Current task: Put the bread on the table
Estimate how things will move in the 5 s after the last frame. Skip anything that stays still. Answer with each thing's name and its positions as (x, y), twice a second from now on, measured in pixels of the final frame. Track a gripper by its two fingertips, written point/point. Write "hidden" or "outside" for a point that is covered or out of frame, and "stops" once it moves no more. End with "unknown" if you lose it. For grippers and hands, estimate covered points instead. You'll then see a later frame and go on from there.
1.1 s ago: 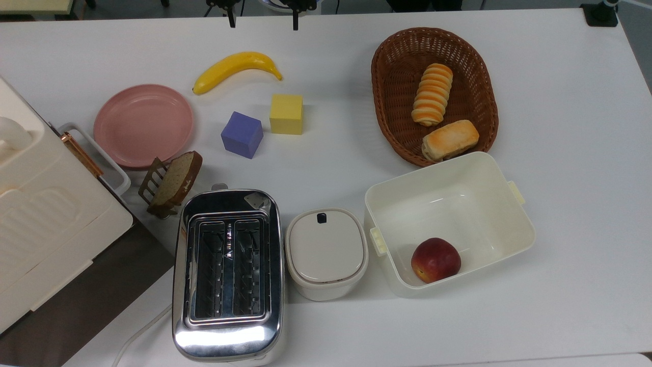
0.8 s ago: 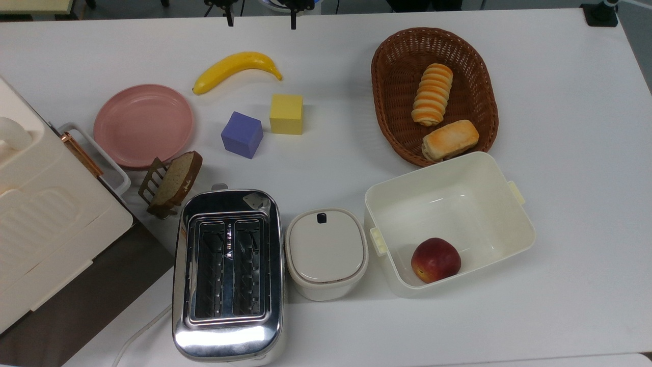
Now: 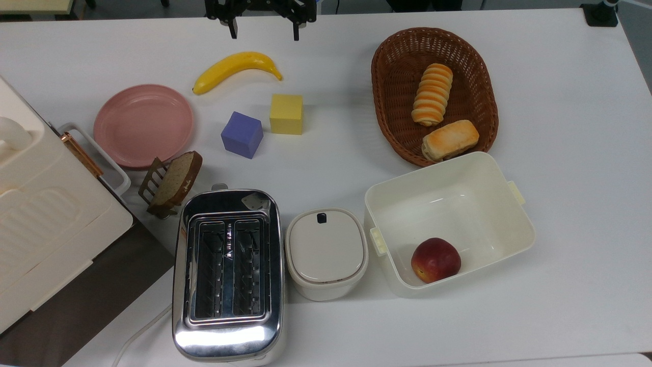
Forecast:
gripper: (237, 35)/(293, 37) (237, 35)/(293, 37) (238, 39)/(293, 41) (242, 44)/(296, 46) (276, 52)/(329, 55) (383, 53)/(431, 52) (411, 70)/(454, 67) (406, 88)/(446, 86) (418, 94)/(457, 91) (415, 99)/(451, 96) (428, 102)/(433, 101)

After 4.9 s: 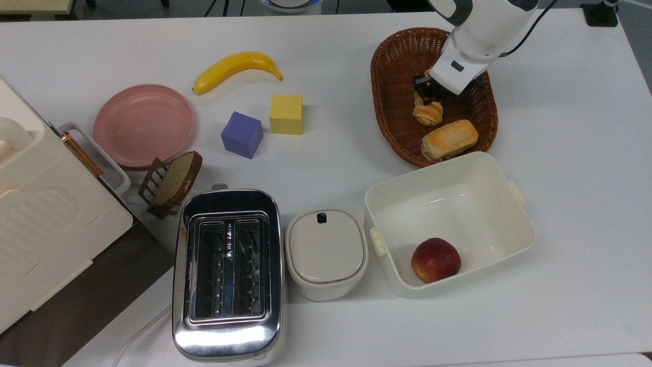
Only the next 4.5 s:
striped bread roll: (431, 97) (425, 93) (393, 88) (350, 117) (330, 128) (321, 145) (314, 188) (305, 188) stops
gripper: (427, 102)/(434, 101) (421, 99)/(427, 99) (384, 88)/(391, 89) (339, 123)/(347, 125) (321, 131)/(327, 133) (310, 131)/(325, 135) (295, 122)/(343, 136) (284, 103)/(333, 119) (233, 39)/(289, 51) (180, 29)/(233, 38)

